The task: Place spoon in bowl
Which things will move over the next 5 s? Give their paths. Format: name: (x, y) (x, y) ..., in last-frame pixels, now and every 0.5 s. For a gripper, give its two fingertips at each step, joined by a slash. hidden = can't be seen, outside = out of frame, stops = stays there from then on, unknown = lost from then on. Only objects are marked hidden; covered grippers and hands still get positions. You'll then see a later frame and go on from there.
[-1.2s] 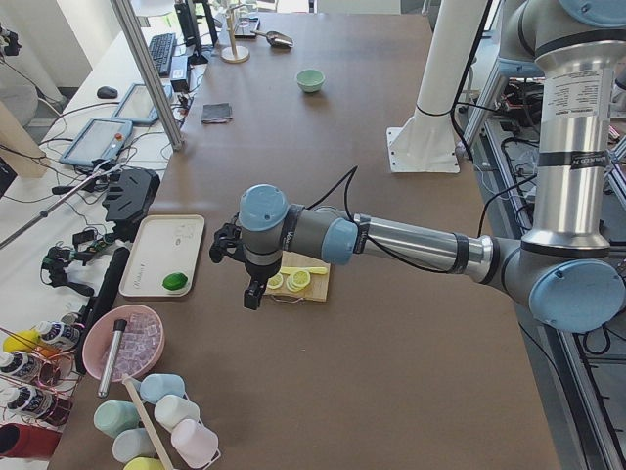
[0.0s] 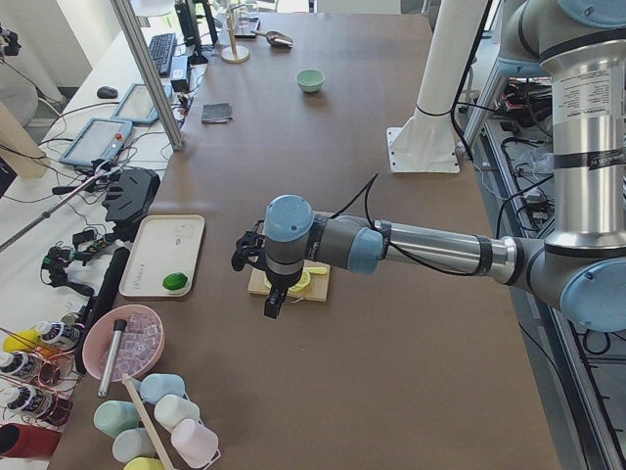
green bowl: (310, 80) (310, 80) (310, 80) (310, 80) (310, 80) (310, 80) (310, 81) (309, 91) (307, 101) (306, 111) hidden
white spoon: hidden hidden hidden hidden hidden (298, 227) (298, 227) (298, 227) (298, 227) (298, 226) (302, 189)
left gripper: (270, 318)/(272, 315) (268, 317)/(270, 314) (268, 308)/(269, 305) (269, 287)/(270, 284) (270, 266)/(271, 263) (270, 249)/(271, 246) (268, 240)/(269, 237) (274, 238)/(275, 233) (281, 235)/(282, 230) (287, 232)/(288, 225) (290, 193)/(291, 188)
right gripper: outside outside outside outside outside (306, 62)/(306, 60) (309, 76)/(309, 73) (309, 85)/(309, 83) (308, 95)/(308, 92) (308, 105)/(308, 102) (312, 116)/(312, 113)

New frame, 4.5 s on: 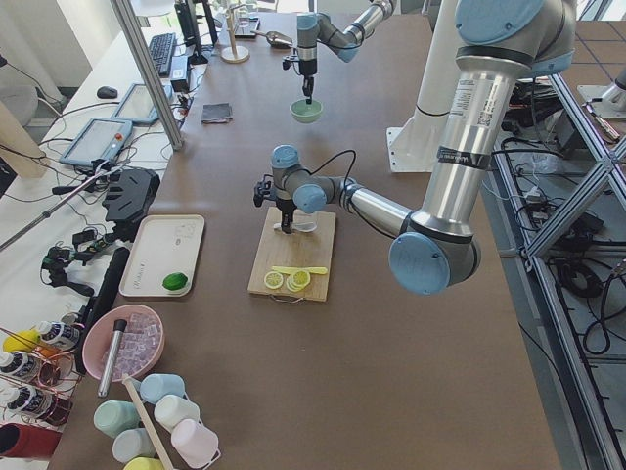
green bowl: (306, 111) hidden hidden hidden (310, 139) stops
white spoon: (298, 227) (301, 191) (305, 157) (309, 150) (314, 143) (316, 143) stops
left gripper: (287, 233)/(288, 226) (290, 194)/(291, 190) (294, 158)/(295, 155) (298, 147)/(299, 144) (302, 135)/(303, 132) (291, 163)/(293, 160) (279, 195)/(281, 192) (272, 233)/(274, 230) (282, 299)/(284, 296) (286, 329)/(288, 326) (285, 335)/(287, 332)
right gripper: (308, 105)/(308, 102) (312, 116)/(312, 112) (314, 123)/(314, 119) (309, 101)/(309, 97) (304, 78)/(304, 75) (301, 65)/(301, 62) (299, 53)/(299, 51) (299, 40)/(299, 38) (308, 23)/(308, 21) (311, 15)/(311, 13) (310, 15)/(310, 13)

